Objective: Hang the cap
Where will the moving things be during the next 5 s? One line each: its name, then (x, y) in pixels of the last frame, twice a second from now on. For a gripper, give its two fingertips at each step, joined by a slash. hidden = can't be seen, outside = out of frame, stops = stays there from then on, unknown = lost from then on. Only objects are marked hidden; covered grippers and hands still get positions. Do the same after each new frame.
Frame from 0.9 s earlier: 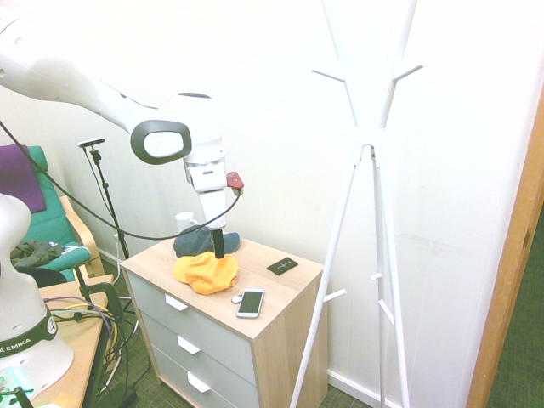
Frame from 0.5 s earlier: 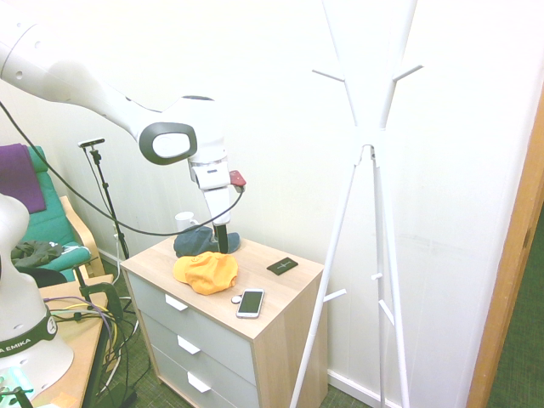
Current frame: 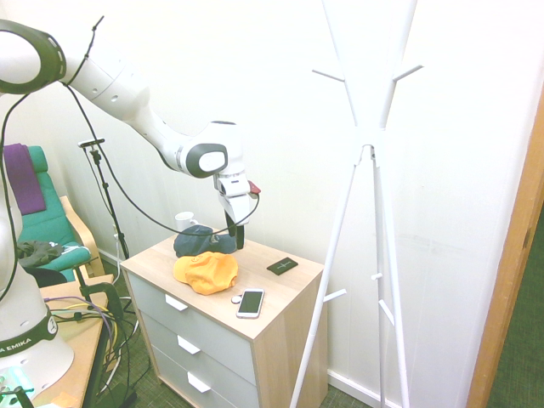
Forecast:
yellow baseball cap: (206, 272) (206, 272) (206, 272) (206, 273) (208, 274) (216, 275) (235, 267) (259, 242) (273, 199) (279, 150) (288, 130)
gripper: (240, 244)/(232, 233) (230, 255)/(221, 245) (224, 261)/(215, 252) (224, 262)/(215, 254) (222, 261)/(218, 256) (226, 258)/(224, 256) (237, 245)/(236, 245) (257, 217)/(256, 218) (272, 164)/(271, 166) (275, 113)/(274, 116) (271, 51)/(270, 55)

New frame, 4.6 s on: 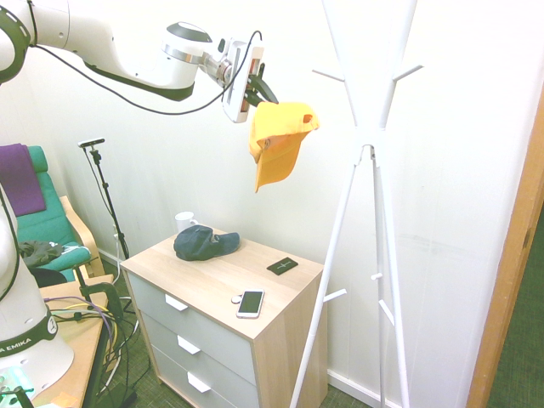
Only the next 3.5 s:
yellow baseball cap: (280, 140) (290, 127) (299, 113) (305, 109) (308, 117) (316, 126) (323, 135) (325, 135)
gripper: (274, 101)/(273, 105) (271, 41)/(270, 45) (294, 39)/(293, 44) (296, 79)/(295, 83) (296, 86)/(296, 90) (298, 82)/(294, 96) (298, 74)/(290, 105) (292, 86)/(282, 114)

